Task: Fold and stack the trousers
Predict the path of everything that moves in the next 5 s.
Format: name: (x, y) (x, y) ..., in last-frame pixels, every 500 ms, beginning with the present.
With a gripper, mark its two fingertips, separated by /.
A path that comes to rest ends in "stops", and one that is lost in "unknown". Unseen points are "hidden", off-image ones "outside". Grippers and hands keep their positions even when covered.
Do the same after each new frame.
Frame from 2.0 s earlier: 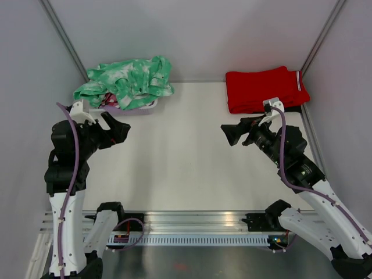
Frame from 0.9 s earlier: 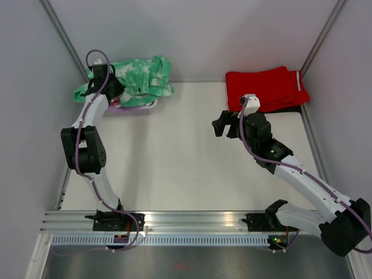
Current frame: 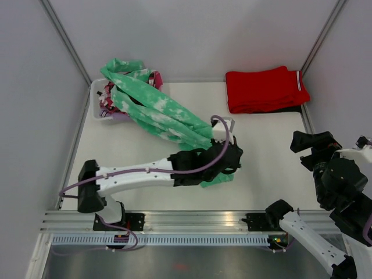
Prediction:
green tie-dye trousers: (169, 121) (177, 109) (181, 133) (181, 134) (181, 134) (182, 136) (195, 145) (198, 151) (196, 153) stops
white plastic basket: (126, 96) (132, 105) (132, 105) (132, 105) (132, 105) (135, 102) (137, 93) (132, 92) (129, 92) stops
pink camouflage garment: (129, 93) (137, 99) (137, 99) (137, 99) (137, 99) (139, 97) (140, 90) (136, 89) (133, 89) stops
robot's left gripper: (241, 149)/(241, 149) (254, 117)/(254, 117) (194, 164)/(216, 166) (106, 135)/(117, 117) (107, 143)/(113, 128) (112, 128)/(113, 126) (108, 114)/(109, 112) (98, 111)/(99, 109) (82, 89)/(94, 74) (133, 147)/(145, 137) (147, 139)/(153, 136)
robot's right gripper: (295, 131)/(312, 146) (284, 136)/(303, 151) (254, 139)/(275, 147) (190, 126)/(207, 119) (159, 141)/(172, 129) (169, 130)/(169, 130) (180, 148)/(180, 148) (193, 187)/(204, 174) (182, 107)/(200, 97) (175, 130)/(188, 122) (182, 125)/(182, 125)

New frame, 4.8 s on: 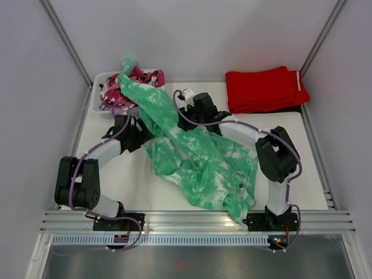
green tie-dye trousers: (195, 153) (194, 154) (188, 164) (186, 172) (185, 174) (185, 175) (186, 176) (186, 177) (186, 177) (194, 169) (199, 166)
robot's left gripper: (141, 145)/(153, 136) (149, 130)/(149, 130) (140, 135)/(140, 135) (126, 140)/(145, 129) (137, 131)/(154, 123) (157, 123)/(157, 123) (130, 134)/(130, 134) (107, 168)/(122, 151) (123, 151)/(141, 140) (121, 167)/(138, 156) (107, 175)/(120, 158)
robot's right gripper: (178, 126)/(183, 122) (183, 127)/(183, 127) (171, 164)/(171, 164) (186, 192)/(188, 190) (188, 181)/(195, 172) (204, 165)/(212, 161) (214, 160)/(225, 160) (226, 162)/(245, 167) (231, 168)/(239, 170) (260, 151)/(260, 151) (251, 138)/(262, 143)

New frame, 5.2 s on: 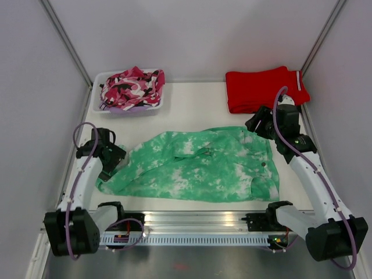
green tie-dye trousers: (199, 166) (196, 166) (196, 166) (196, 166) (193, 165) (193, 166) (193, 166) (193, 166) (193, 166) (208, 160) (213, 159)
robot's left gripper: (110, 176)/(122, 159) (107, 163)/(107, 163) (83, 158)/(93, 139) (101, 171)/(105, 163) (80, 121)/(80, 121) (85, 132)/(93, 122) (101, 172)/(111, 154) (113, 187)/(117, 168) (102, 171)/(102, 171) (97, 182)/(101, 163) (115, 176)/(122, 161)
robot's right gripper: (246, 123)/(258, 127) (233, 133)/(244, 136) (240, 149)/(251, 152) (240, 147)/(251, 150) (239, 144)/(247, 146) (241, 143)/(249, 146) (240, 154)/(251, 159) (233, 143)/(244, 147) (231, 149)/(241, 155) (256, 145)/(256, 145) (259, 133)/(266, 139)

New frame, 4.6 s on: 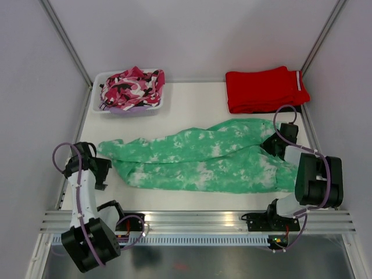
robot's left gripper: (106, 184)/(110, 168) (123, 171)/(133, 159) (126, 168)/(141, 162) (129, 171)/(138, 170) (131, 171)/(131, 171) (108, 165)/(108, 165) (107, 181)/(117, 162) (128, 164)/(139, 159) (122, 163)/(135, 160) (117, 161)/(128, 161) (129, 160)/(129, 160)
robot's right gripper: (262, 145)/(262, 145) (252, 124)/(261, 129) (193, 139)/(203, 135) (185, 148)/(198, 142) (189, 141)/(199, 136) (200, 135)/(200, 135) (204, 135)/(204, 135) (201, 130)/(208, 128) (201, 130)/(209, 128) (201, 131)/(209, 129) (198, 134)/(206, 132)

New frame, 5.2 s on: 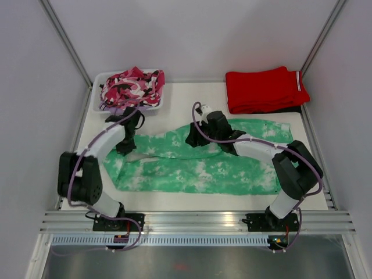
green tie-dye trousers: (212, 159) (209, 159) (207, 159) (206, 160) (206, 160) (202, 157) (199, 157) stops
robot's left gripper: (123, 154)/(123, 154) (87, 174)/(89, 168) (95, 163)/(104, 145) (105, 150)/(113, 140) (108, 147)/(108, 147) (84, 129)/(84, 129) (77, 120)/(77, 120) (86, 123)/(102, 111) (94, 164)/(104, 149) (80, 156)/(86, 141) (86, 154)/(89, 147)
robot's right gripper: (186, 141)/(194, 138) (152, 156)/(163, 145) (177, 133)/(193, 127) (241, 125)/(259, 130) (242, 129)/(260, 135) (251, 127)/(268, 135) (241, 133)/(257, 137) (237, 139)/(252, 144) (234, 136)/(249, 141) stops

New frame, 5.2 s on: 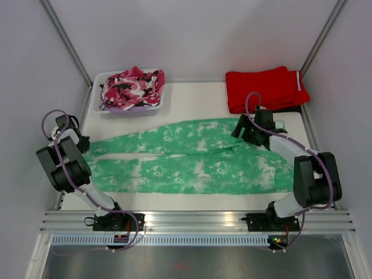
robot's left gripper: (87, 149)/(87, 149) (81, 111)/(81, 111) (92, 153)/(99, 137) (92, 151)/(99, 134) (97, 147)/(102, 131) (96, 132)/(96, 132) (91, 152)/(101, 135) (85, 137)/(94, 123) (91, 151)/(98, 144) (91, 124)/(91, 124) (81, 143)/(94, 129)
robot's right gripper: (232, 134)/(247, 140) (233, 133)/(247, 139) (232, 136)/(246, 141) (227, 132)/(241, 136) (225, 130)/(240, 134) (226, 130)/(241, 135) (224, 134)/(238, 138) (224, 129)/(238, 132) (217, 119)/(232, 121) (203, 122)/(217, 121) (202, 124)/(215, 123)

